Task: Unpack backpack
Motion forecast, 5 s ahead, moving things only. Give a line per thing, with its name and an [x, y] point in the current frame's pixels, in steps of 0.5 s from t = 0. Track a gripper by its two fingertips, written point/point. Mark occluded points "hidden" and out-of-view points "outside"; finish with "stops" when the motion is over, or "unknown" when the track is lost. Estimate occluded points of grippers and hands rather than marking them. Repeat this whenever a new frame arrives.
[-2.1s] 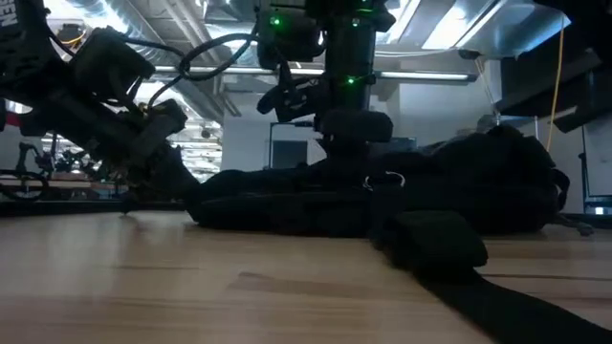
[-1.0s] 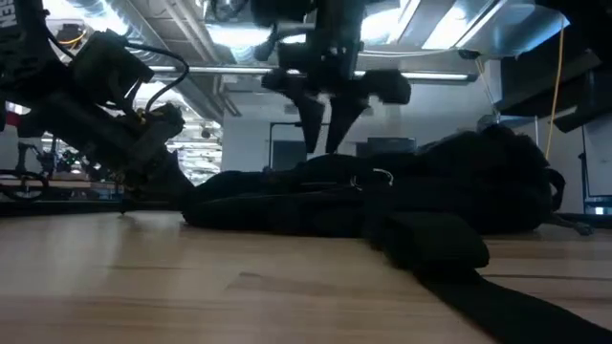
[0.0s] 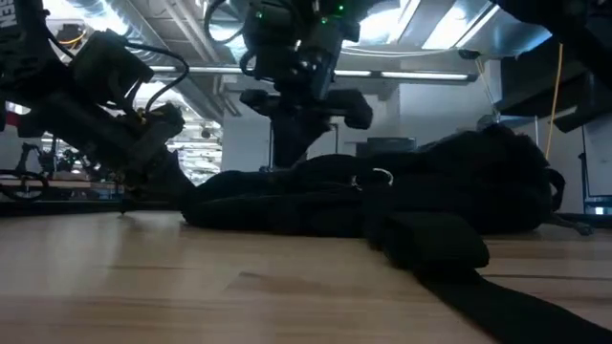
right gripper: [278, 173]/[284, 173] [293, 181]/[298, 181] [307, 189]/[313, 189] [324, 193]/[330, 193] [354, 184]/[359, 184] [346, 171]/[357, 171] [332, 170]/[347, 171] [318, 172]/[338, 174] [311, 174]/[332, 176] [314, 176]/[333, 177] [318, 176]/[331, 177]

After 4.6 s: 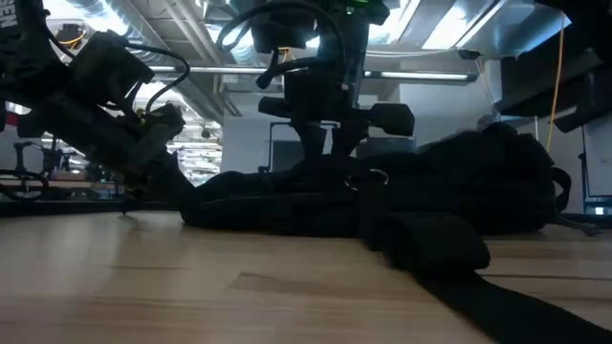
black backpack: [388, 191] [388, 191] [388, 191] [388, 191] [393, 191] [398, 190] [399, 188] [401, 185] [397, 185] [395, 186] [401, 188]
left gripper: [205, 201]/[199, 208] [205, 201]/[199, 208] [205, 201]/[199, 208] [205, 201]/[199, 208] [208, 200]/[203, 207] [212, 198]/[207, 205] [213, 197]/[207, 205] [215, 196]/[209, 203] [208, 200]/[202, 207] [204, 200]/[198, 207] [210, 186]/[205, 193]
right gripper: [315, 176]/[334, 177] [319, 177]/[330, 177] [318, 178]/[327, 179] [320, 179]/[325, 179] [329, 179]/[334, 179] [334, 175]/[339, 175] [327, 160]/[332, 160] [336, 155]/[342, 155] [354, 146]/[359, 146] [370, 140]/[375, 140] [378, 146]/[383, 146]

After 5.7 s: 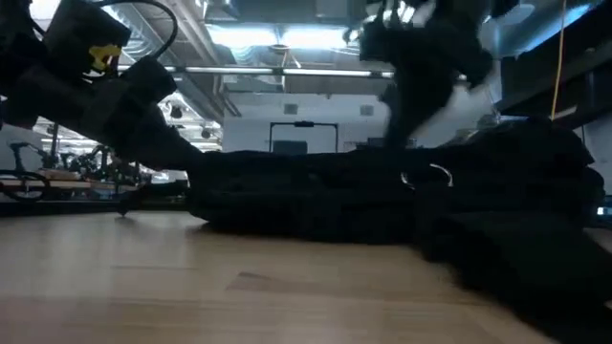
black backpack: [409, 190] [408, 190] [407, 190] [408, 191] [404, 192] [379, 192] [364, 191] [361, 190] [357, 189] [353, 187] [275, 183]
left gripper: [219, 166]/[214, 174] [217, 168]/[212, 176] [215, 169]/[210, 177] [214, 170]/[209, 178] [214, 170]/[209, 178] [212, 171]/[208, 179] [208, 173]/[204, 181] [209, 172]/[204, 180] [216, 154]/[212, 161] [199, 152]/[194, 160] [170, 125]/[165, 133]
right gripper: [389, 155]/[395, 155] [354, 156]/[360, 157] [332, 159]/[338, 161] [356, 168]/[364, 170] [362, 193]/[371, 195] [356, 197]/[363, 199] [322, 192]/[329, 194] [295, 157]/[300, 160] [334, 135]/[338, 138] [390, 141]/[395, 144] [408, 143]/[413, 146]

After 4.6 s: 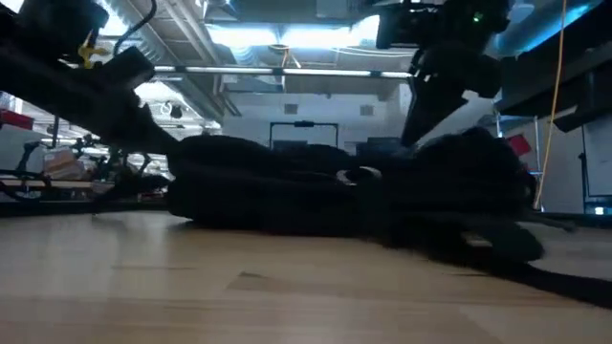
black backpack: [352, 187] [256, 182] [266, 185] [273, 187] stops
left gripper: [194, 153]/[189, 161] [164, 118]/[159, 126] [181, 99]/[174, 105] [185, 81]/[181, 89] [171, 65]/[175, 80] [157, 50]/[169, 71] [150, 48]/[165, 69] [150, 56]/[163, 72] [153, 62]/[161, 73] [157, 68]/[159, 73] [159, 74]/[159, 78]
right gripper: [402, 143]/[406, 146] [410, 143]/[415, 146] [389, 136]/[393, 139] [386, 121]/[389, 126] [413, 94]/[411, 104] [439, 66]/[432, 81] [454, 55]/[449, 72] [460, 58]/[462, 75] [466, 79]/[467, 90] [471, 101]/[472, 106] [470, 110]/[471, 114]

